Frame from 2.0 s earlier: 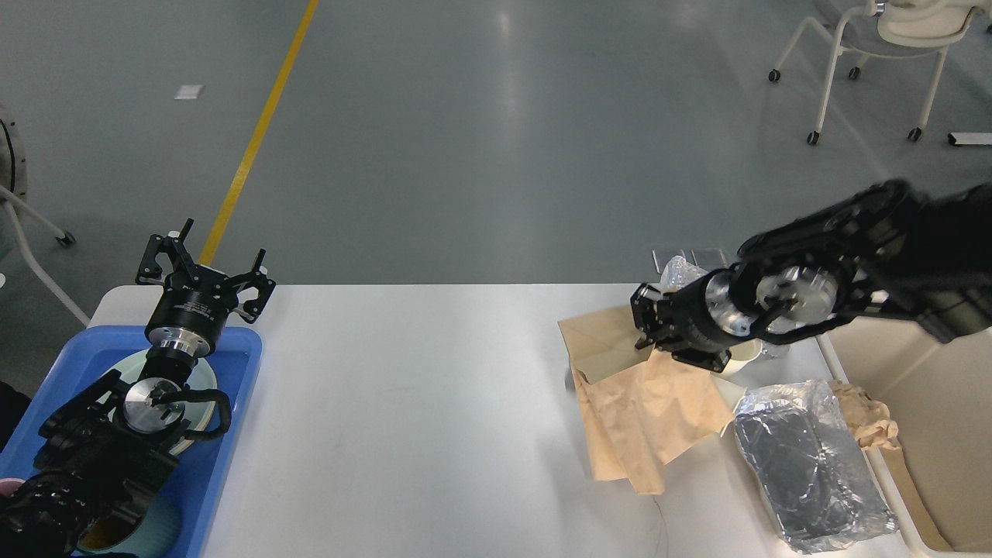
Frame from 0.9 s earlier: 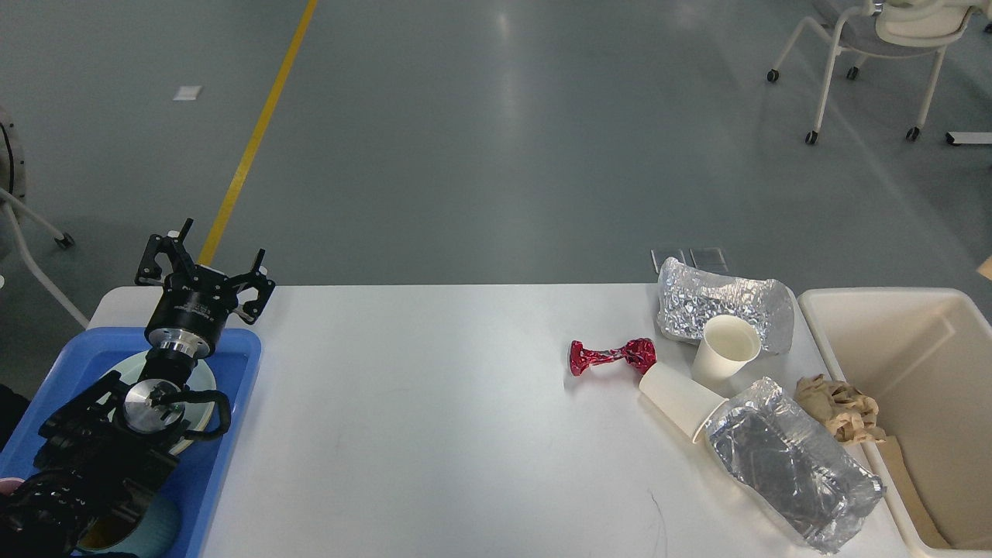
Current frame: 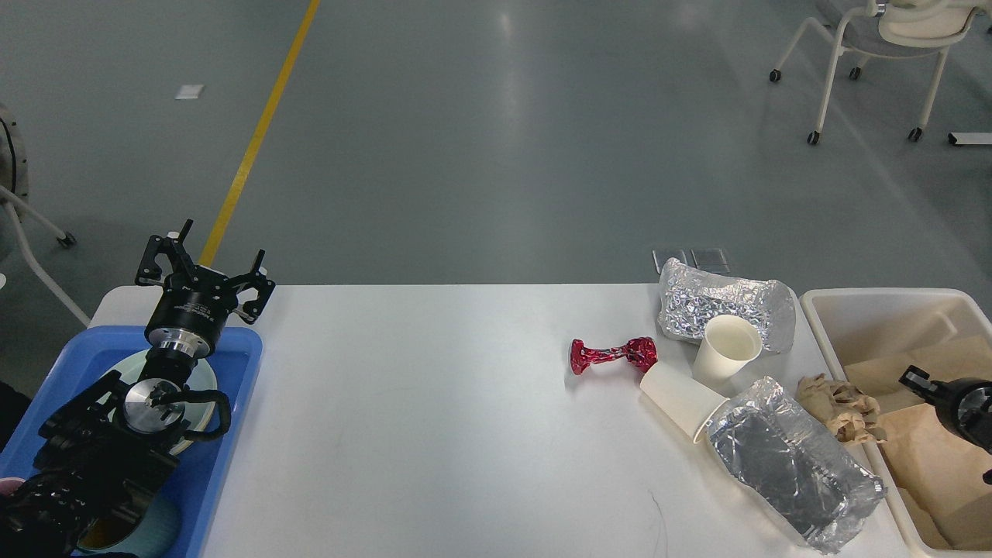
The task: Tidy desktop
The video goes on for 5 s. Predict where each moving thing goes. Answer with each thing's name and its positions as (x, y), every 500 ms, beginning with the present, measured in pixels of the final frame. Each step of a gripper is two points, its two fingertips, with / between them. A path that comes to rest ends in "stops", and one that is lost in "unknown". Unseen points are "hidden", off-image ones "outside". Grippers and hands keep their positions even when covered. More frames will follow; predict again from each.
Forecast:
brown paper bag: (935, 439) (908, 483) (903, 468) stops
white paper cup: (725, 350) (725, 350) (725, 350) (725, 350) (725, 350) (732, 339) (784, 254) (826, 261) (870, 350) (905, 422) hidden
robot's right gripper: (923, 380)/(988, 417) (913, 242)/(990, 268) (772, 168)/(860, 166) (764, 314)/(833, 315) (751, 347)/(776, 348) (758, 351)/(758, 351) (821, 246)/(821, 246) (945, 135)/(945, 135) (984, 387)/(984, 387) (914, 405)/(989, 427) (865, 274)/(950, 285)

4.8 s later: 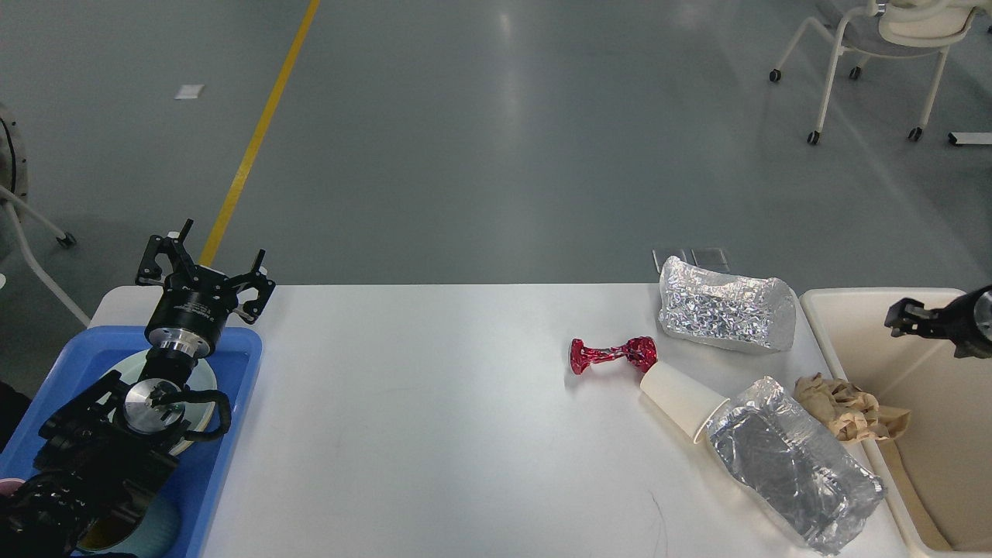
white paper cup: (685, 403) (685, 403) (685, 403) (685, 403) (685, 403) (678, 408) (652, 422) (618, 433) (602, 437) (610, 436) (641, 428)
crinkled foil container: (724, 307) (724, 307) (724, 307) (724, 305) (724, 303) (724, 302) (724, 302) (723, 306) (717, 308) (752, 224) (867, 150)
robot's right gripper: (896, 327)/(972, 350) (802, 149)/(899, 144) (770, 243)/(840, 237) (755, 331)/(816, 339) (745, 344)/(783, 361) (726, 330)/(753, 361) (727, 326)/(743, 362) (724, 344)/(728, 359) (720, 355)/(720, 355) (756, 284)/(756, 284) (907, 124)/(907, 124)

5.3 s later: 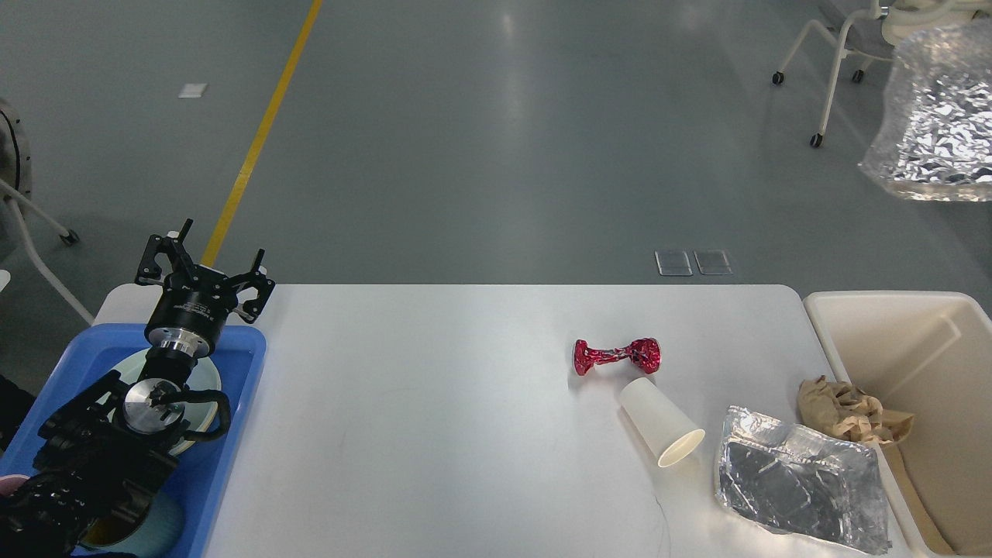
white paper cup: (662, 423) (661, 418) (658, 420) (637, 430) (622, 436) (624, 434) (645, 424) (662, 417) (647, 423) (631, 429) (628, 431)
crinkled foil container: (945, 113) (963, 331) (927, 464) (917, 492) stops
flat foil tray: (798, 476) (798, 476) (798, 476) (798, 476) (798, 476) (798, 476) (798, 476) (798, 476) (832, 359) (868, 236) (911, 194)
crumpled brown paper ball: (837, 411) (837, 411) (837, 411) (837, 411) (837, 411) (837, 411) (837, 411) (837, 411) (831, 406) (825, 401) (821, 398)
robot's right gripper: outside outside (947, 413)/outside (953, 398)/outside (863, 156)/(961, 160) (869, 455)/(946, 461) (846, 479)/(918, 488) (872, 497)/(875, 497) (871, 486)/(871, 486) (971, 297)/(971, 297) outside

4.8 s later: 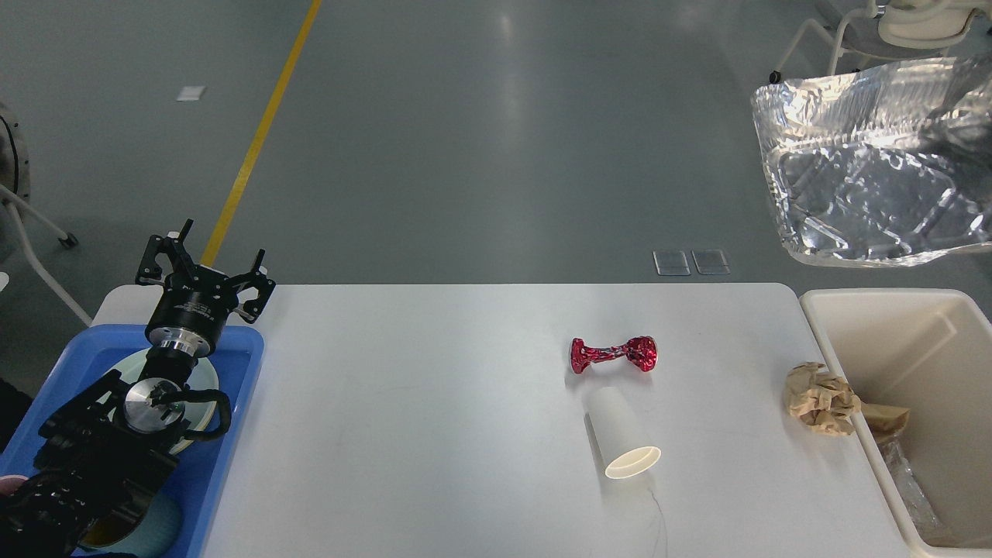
white paper cup: (622, 432) (636, 428) (649, 423) (654, 423) (641, 429) (625, 432) (639, 431) (648, 426) stops
flat foil tray: (890, 163) (935, 255) (940, 403) (925, 442) (915, 484) stops
crumpled brown paper ball: (821, 398) (818, 403) (803, 425) (811, 426) (811, 426) (811, 426) (811, 426) (811, 426) (812, 425) (817, 420) (828, 408)
robot's right gripper: outside outside outside outside (907, 323)/outside (846, 85)/(951, 89) (796, 336)/(871, 336) (794, 375)/(863, 382) (787, 419)/(853, 429) (817, 431)/(817, 431) (863, 357)/(863, 357)

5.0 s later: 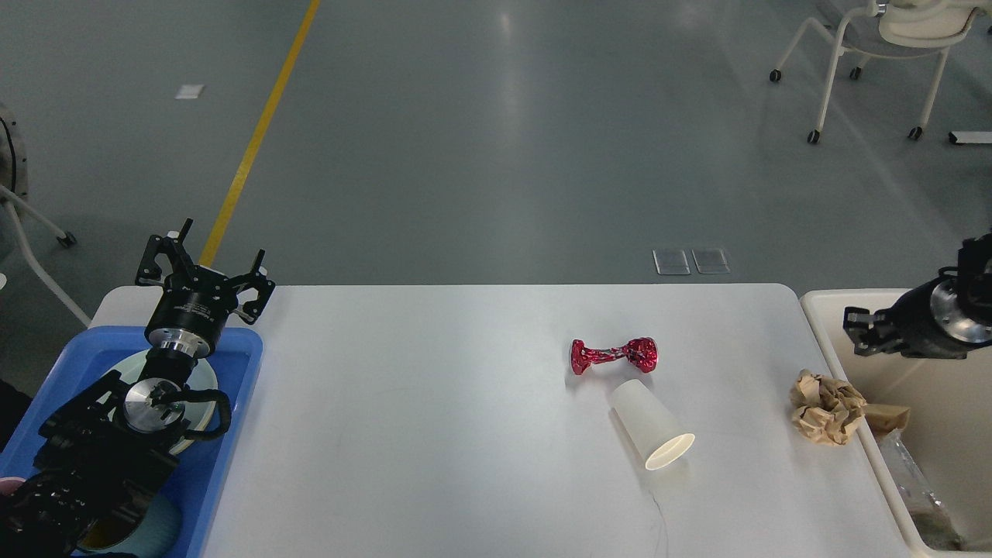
crumpled brown paper ball: (828, 408) (831, 412) (834, 417) (834, 417) (834, 417) (834, 417) (832, 418) (831, 401) (901, 289) hidden hidden
robot's right gripper: (859, 366)/(859, 366) (944, 160)/(944, 160) (920, 133)/outside (903, 339)/(989, 350) (834, 390)/(903, 410) (809, 396)/(872, 420) (810, 415)/(864, 437) (817, 429)/(817, 429) (889, 313)/(889, 313) outside outside

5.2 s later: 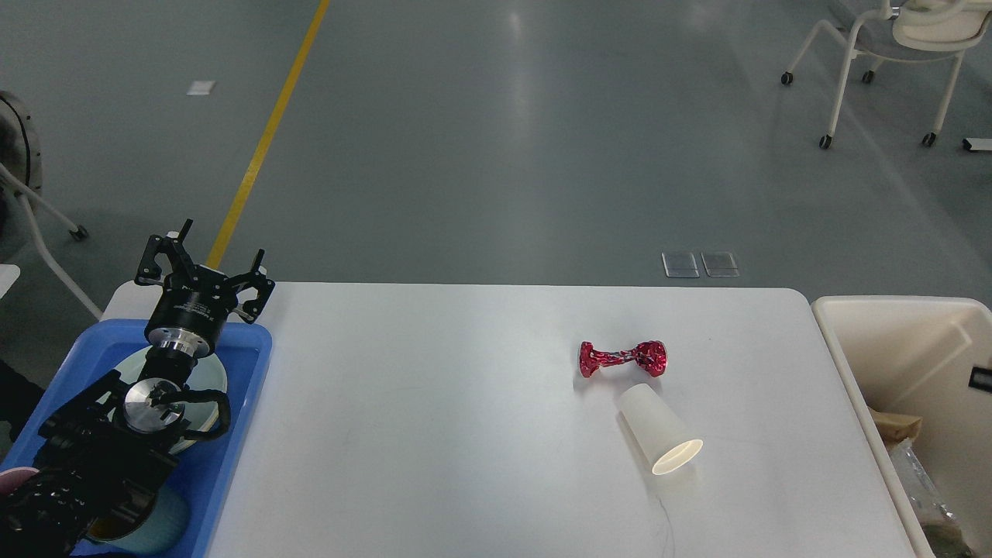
white paper cup: (653, 425) (653, 425) (653, 425) (653, 425) (653, 425) (653, 425) (653, 425) (653, 425) (668, 412) (776, 312) (919, 173)
crumpled brown paper ball: hidden (947, 427) (896, 460) hidden hidden hidden hidden hidden hidden hidden hidden
robot's right gripper: outside (925, 422)/outside (912, 358)/(986, 381) (818, 203)/(909, 207) (785, 227)/(876, 231) (657, 398)/(719, 396) (632, 412)/(690, 408) (634, 421)/(672, 420) (652, 419)/(652, 419) (773, 245)/(773, 245) (930, 154)/(930, 154)

